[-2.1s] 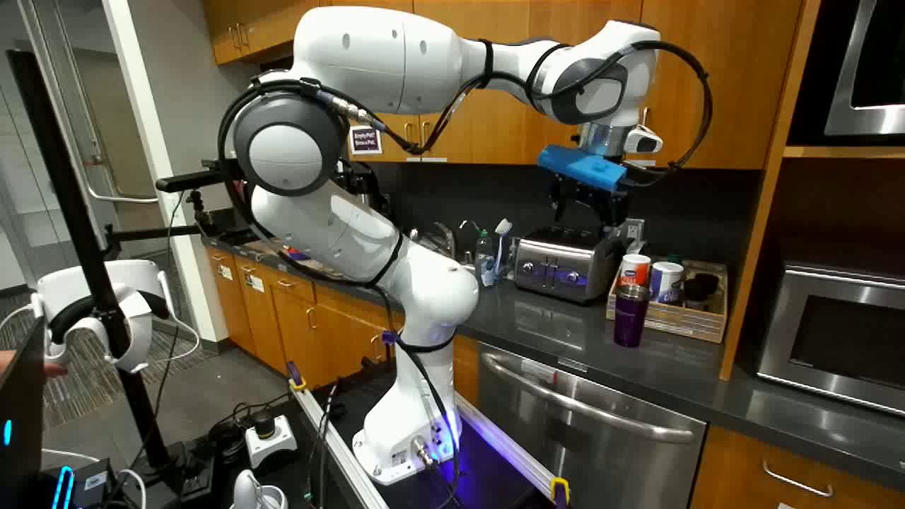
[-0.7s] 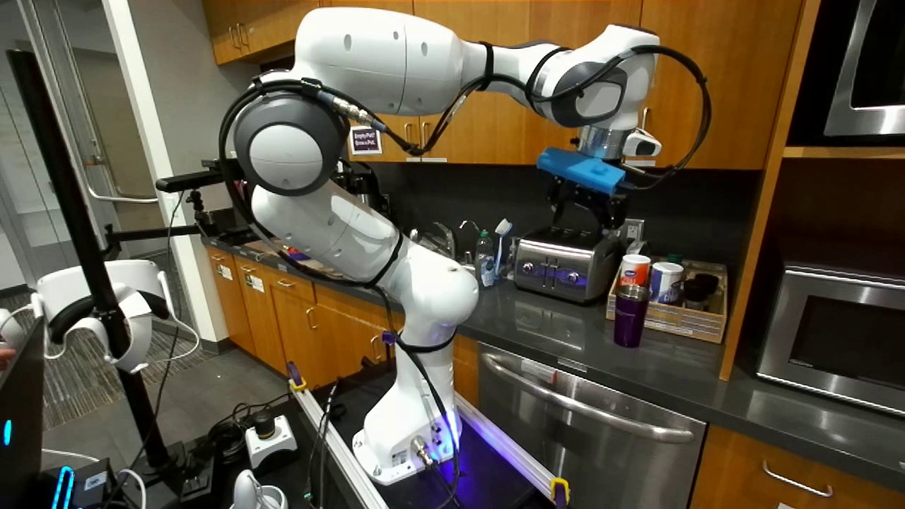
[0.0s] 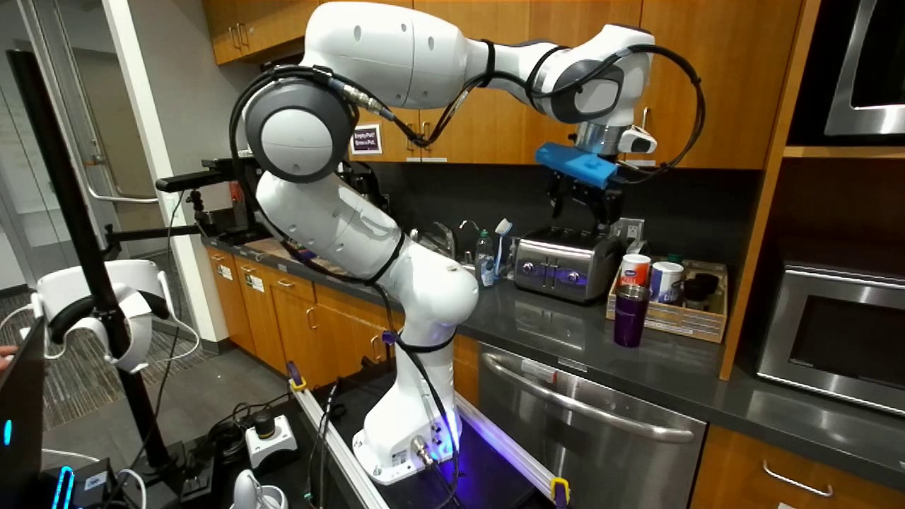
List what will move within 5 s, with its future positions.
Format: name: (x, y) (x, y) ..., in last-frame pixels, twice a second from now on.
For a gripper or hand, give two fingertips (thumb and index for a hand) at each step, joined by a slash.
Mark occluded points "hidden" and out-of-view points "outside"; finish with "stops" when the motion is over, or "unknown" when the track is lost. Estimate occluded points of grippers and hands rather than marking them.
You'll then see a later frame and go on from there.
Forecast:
white VR controller: hidden hidden (10, 345) hidden (23, 363) (101, 373) (72, 402) (45, 406) hidden hidden hidden
human hand: (14, 348)/(11, 361) outside (7, 353)/(7, 363) outside (54, 366)/(72, 379) (104, 366)/(114, 391) (66, 393)/(68, 423) outside outside outside outside
gripper: (594, 238)/(558, 220) (604, 251)/(572, 235) (608, 260)/(575, 248) (610, 255)/(570, 245) (602, 253)/(563, 241) (599, 227)/(565, 220) (584, 226)/(555, 221) (591, 250)/(563, 237) (629, 260)/(595, 247) (650, 259)/(613, 250) (641, 266)/(605, 257)

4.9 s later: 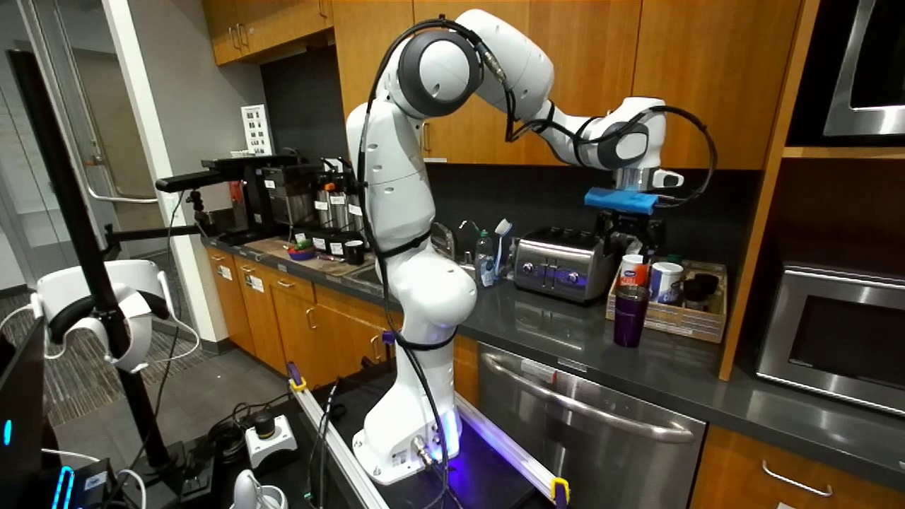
white VR controller: hidden (50, 383) (52, 382) (54, 380) (57, 379) (18, 334) (13, 328) (13, 331) (10, 336) (12, 332) (16, 315)
human hand: outside outside outside outside outside (11, 338)/(17, 349) (8, 333)/(21, 342) (7, 335)/(20, 343) (4, 339)/(16, 349) (6, 338)/(19, 345) (13, 322)/(30, 328)
gripper: (645, 263)/(609, 255) (619, 274)/(587, 263) (617, 273)/(585, 262) (616, 278)/(586, 267) (615, 289)/(589, 274) (626, 285)/(606, 266) (634, 284)/(614, 265) (634, 288)/(613, 269) (632, 291)/(611, 272) stops

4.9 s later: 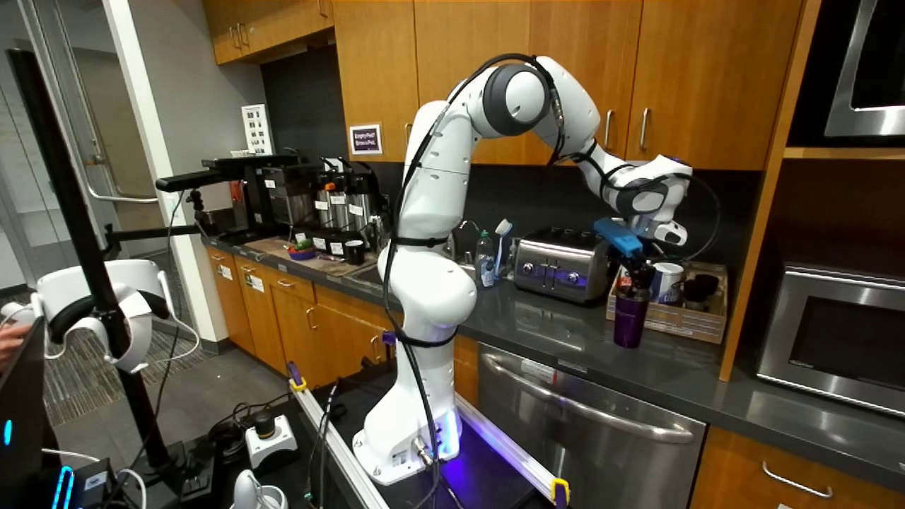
white VR controller: (16, 317) (15, 305) (13, 305) (12, 315) (12, 318) (12, 312) (13, 306) (16, 303) (17, 303) (18, 295) (18, 289)
human hand: (13, 324)/(30, 329) (15, 312)/(34, 319) (14, 311)/(34, 318) (12, 319)/(32, 325) (11, 323)/(30, 328) (12, 314)/(33, 321) (14, 307)/(34, 318) (16, 305)/(34, 317) (17, 305)/(34, 316) (17, 299)/(33, 310) (17, 293)/(32, 306)
gripper: (630, 296)/(610, 277) (629, 295)/(608, 276) (633, 290)/(610, 272) (636, 291)/(612, 274) (636, 295)/(612, 279) (644, 298)/(618, 284) (644, 298)/(618, 285) (642, 298)/(616, 285) (630, 297)/(602, 286) (626, 297)/(598, 289) (603, 300)/(574, 293)

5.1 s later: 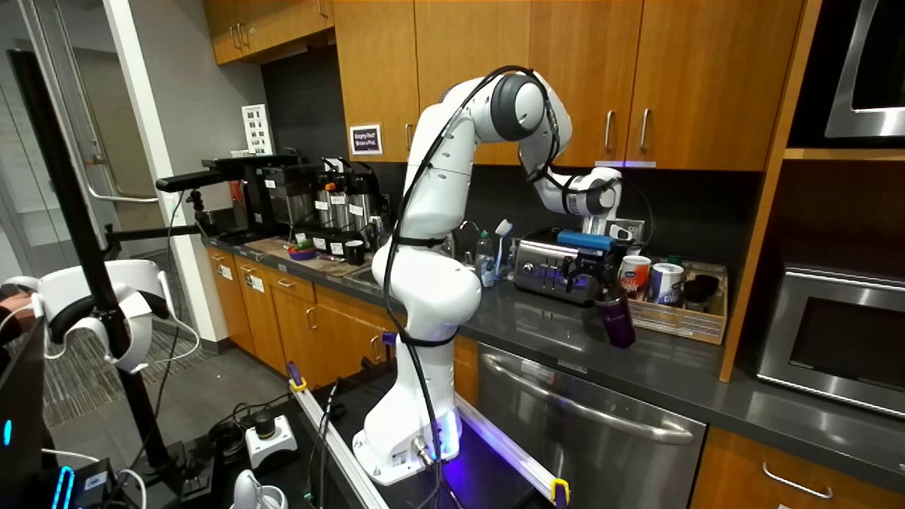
white VR controller: (18, 288) (19, 288) (27, 296) (21, 292) (15, 288) (10, 287) (10, 296) (11, 296) (10, 298) (9, 300) (8, 312)
human hand: (17, 293)/(32, 305) (17, 292)/(33, 305) (20, 304)/(34, 315) (18, 298)/(34, 306) (16, 292)/(35, 296) (13, 289)/(34, 292) (7, 301)/(25, 308) (8, 296)/(28, 302) (8, 297)/(28, 303) (7, 299)/(27, 305) (6, 313)/(23, 318)

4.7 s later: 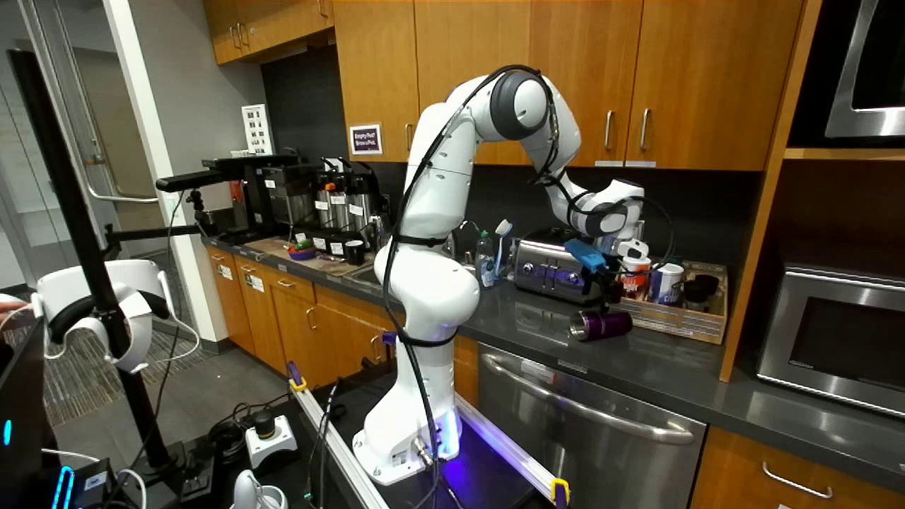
white VR controller: (9, 301) (7, 318) (6, 335) (6, 348) (5, 353) (4, 357) hidden hidden hidden (10, 291) (11, 286)
human hand: (7, 300)/(27, 305) (5, 319)/(20, 325) (4, 339)/(14, 345) (3, 352)/(10, 358) outside outside outside outside outside (4, 298)/(20, 310) (7, 293)/(25, 303)
gripper: (604, 311)/(586, 295) (608, 313)/(589, 298) (609, 315)/(590, 301) (610, 324)/(592, 309) (611, 328)/(594, 312) stops

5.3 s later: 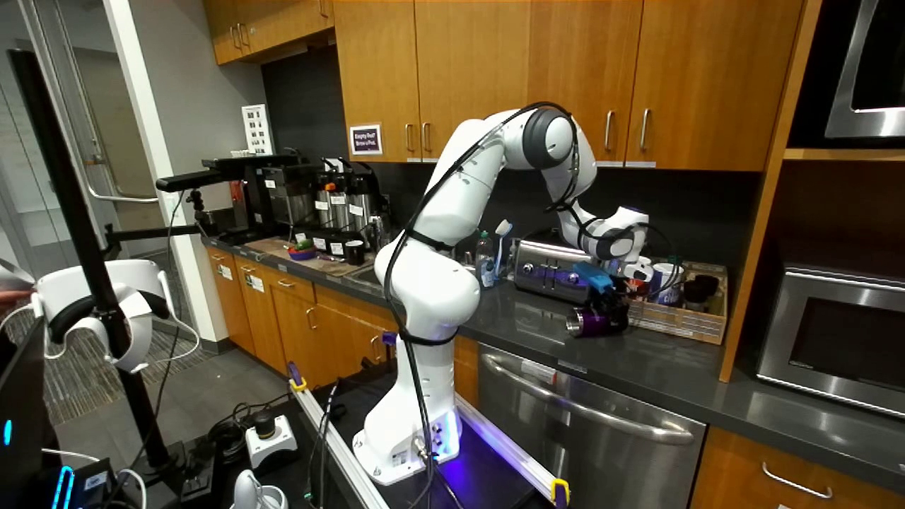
white VR controller: (11, 279) (8, 265) (7, 262) (7, 263) (14, 320) (23, 306) (13, 282) (7, 273) stops
human hand: (10, 287)/(31, 294) (6, 270)/(25, 279) (4, 268)/(21, 277) (4, 270)/(18, 279) (14, 311)/(28, 327) (13, 308)/(23, 333) (5, 293)/(14, 307) (3, 287)/(14, 299) stops

